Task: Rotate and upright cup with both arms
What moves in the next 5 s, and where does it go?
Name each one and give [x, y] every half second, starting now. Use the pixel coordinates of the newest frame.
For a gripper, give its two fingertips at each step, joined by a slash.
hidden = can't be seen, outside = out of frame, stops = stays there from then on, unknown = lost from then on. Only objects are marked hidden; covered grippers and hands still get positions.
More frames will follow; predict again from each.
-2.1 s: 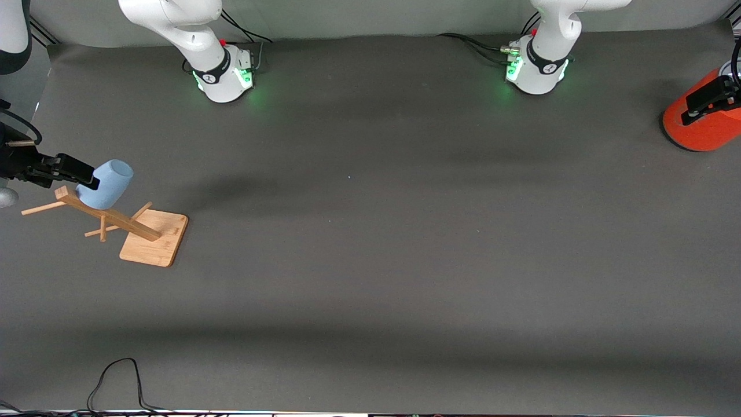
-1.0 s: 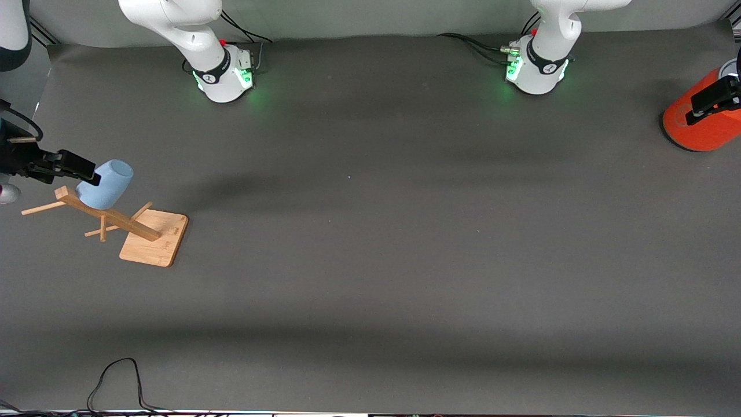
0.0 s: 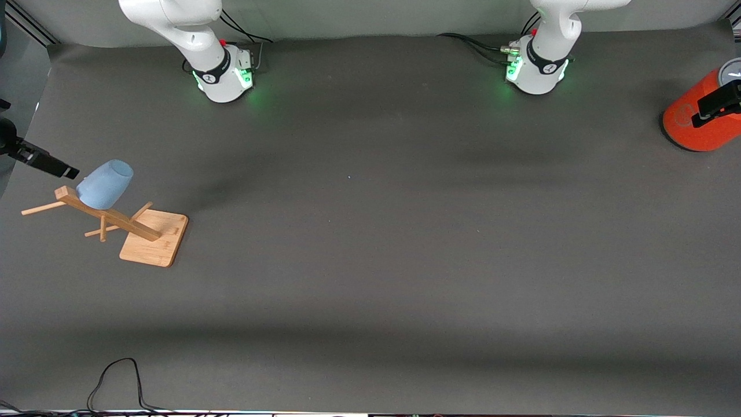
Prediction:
light blue cup: [105, 184] [105, 184] [105, 184] [105, 184] [106, 184] [102, 165] [188, 154] [274, 144] [347, 145] [392, 166] [397, 174]
robot's right gripper: [44, 157]/[74, 175] [53, 157]/[69, 187] [89, 170]/[102, 199] [103, 175]/[115, 203] [105, 178]/[115, 201] [98, 156]/[109, 179] [152, 131]/[160, 157] [264, 122]/[270, 149] [359, 135]/[360, 162] [389, 155]/[386, 179] [394, 165]/[391, 187]

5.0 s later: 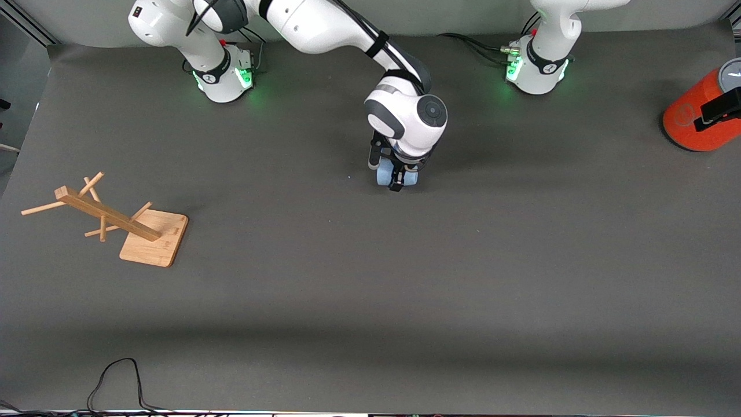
light blue cup: [397, 174] [399, 177] [401, 178] [399, 184] [398, 190] stops
robot's left gripper: [698, 127]/outside [692, 134]/outside [691, 135]/outside [683, 138]/[734, 136] [647, 143]/[696, 142] [577, 145]/[625, 138] [487, 148]/[531, 135] [412, 165]/[448, 153] [375, 172]/[404, 163] [376, 182]/[401, 173] [389, 188]/[402, 183]
robot's right gripper: [394, 164]/[391, 186] [396, 168]/[393, 189] [398, 165]/[395, 191] [399, 152]/[395, 181] [343, 129]/[344, 165] [203, 136]/[219, 173] [106, 148]/[136, 174] [56, 165]/[93, 177] [39, 182]/[83, 183] [48, 185]/[92, 184] [46, 185]/[91, 184]

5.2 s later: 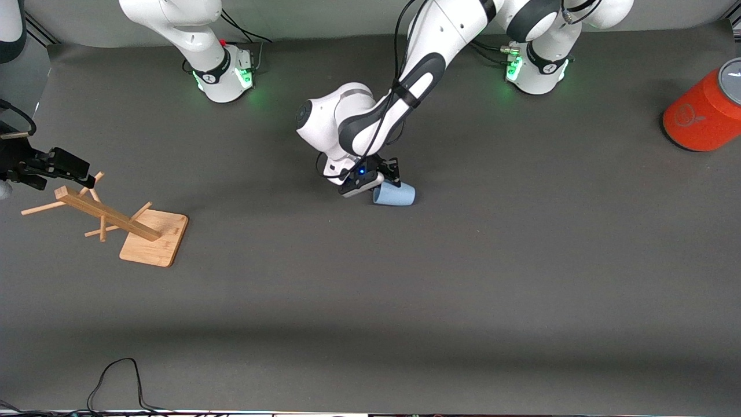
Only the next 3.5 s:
light blue cup: [394, 193] [388, 192] hidden [406, 198] [408, 199] [411, 201] stops
robot's left gripper: [392, 187]/[399, 184] [396, 186]/[398, 186] [415, 191]/[417, 191] [420, 194]/[422, 193] [420, 196]/[422, 196] [421, 196]/[423, 195] [415, 200]/[430, 193] [426, 199]/[459, 188]

